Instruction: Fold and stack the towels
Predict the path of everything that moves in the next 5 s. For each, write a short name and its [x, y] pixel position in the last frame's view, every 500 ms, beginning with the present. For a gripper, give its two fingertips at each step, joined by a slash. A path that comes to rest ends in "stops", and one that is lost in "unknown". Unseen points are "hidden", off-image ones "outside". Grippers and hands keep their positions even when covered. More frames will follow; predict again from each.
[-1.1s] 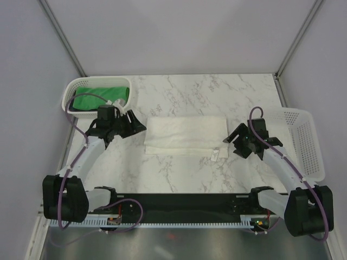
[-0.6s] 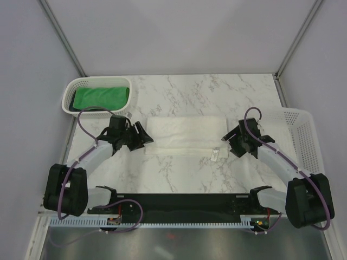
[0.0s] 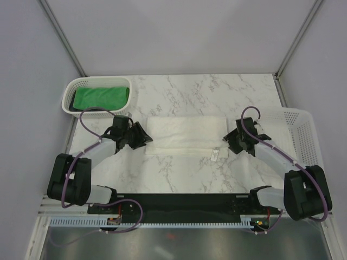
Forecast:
robot's left gripper: [146, 143]/[152, 139] [147, 143]/[153, 139] [148, 138]/[148, 138] [145, 138]/[145, 138] [146, 149]/[146, 149] [143, 133]/[149, 131] [150, 150]/[156, 147] [150, 140]/[156, 137] [145, 143]/[151, 139] [147, 139]/[155, 137] [157, 142]/[157, 142]
robot's right gripper: [224, 140]/[229, 147] [224, 142]/[228, 148] [227, 141]/[227, 141] [228, 139]/[228, 139] [227, 151]/[227, 151] [228, 138]/[234, 143] [214, 154]/[214, 155] [219, 145]/[220, 146] [224, 151]/[225, 152] [223, 145]/[228, 147] [220, 128]/[229, 131]

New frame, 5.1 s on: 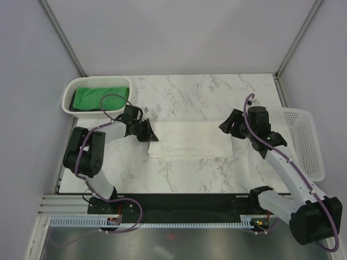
white towel: [191, 139] [184, 123] [158, 105] [134, 93] [119, 91] [113, 90] [106, 93] [103, 94] stops
robot's left gripper: [157, 140]/[157, 140] [153, 109]/[153, 109] [130, 91]/[130, 91] [101, 88]/[101, 88] [84, 88]/[84, 88] [78, 90]/[78, 90] [70, 93]/[70, 93] [65, 95]/[81, 92] [83, 87]/[100, 85] [111, 88]/[127, 87] [138, 92]/[155, 94]
robot's right gripper: [220, 126]/[229, 129] [217, 117]/[229, 121] [215, 116]/[230, 120] [214, 118]/[229, 122] [212, 119]/[227, 123] [211, 122]/[225, 125] [210, 123]/[225, 127] [210, 125]/[224, 129] [214, 114]/[229, 118] [220, 115]/[237, 118] [224, 113]/[242, 116]

